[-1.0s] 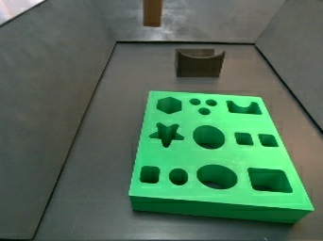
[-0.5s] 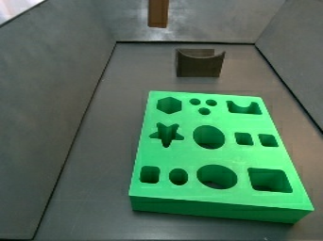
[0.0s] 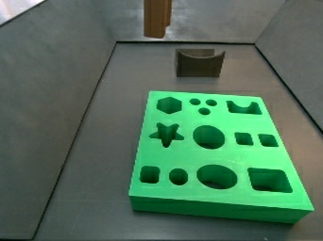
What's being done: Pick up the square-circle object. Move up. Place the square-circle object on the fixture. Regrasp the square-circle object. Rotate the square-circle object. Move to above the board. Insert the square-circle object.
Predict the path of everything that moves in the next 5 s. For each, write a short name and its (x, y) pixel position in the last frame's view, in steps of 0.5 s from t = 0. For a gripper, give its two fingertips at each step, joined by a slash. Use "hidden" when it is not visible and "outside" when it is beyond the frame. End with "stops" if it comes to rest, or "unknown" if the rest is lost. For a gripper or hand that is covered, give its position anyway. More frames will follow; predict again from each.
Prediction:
brown square-circle two-pronged object: (157, 7) (153, 10) (150, 15) (150, 35) (156, 64) (166, 95) (175, 123) (169, 126) (162, 123) (164, 120) (167, 127)
gripper: outside outside outside (162, 13)/(149, 3) (161, 51)/(159, 36) (181, 114)/(182, 92) (184, 135)/(185, 111) (175, 135)/(176, 112) (165, 134)/(167, 112) (168, 134)/(169, 111) (171, 136)/(171, 115)

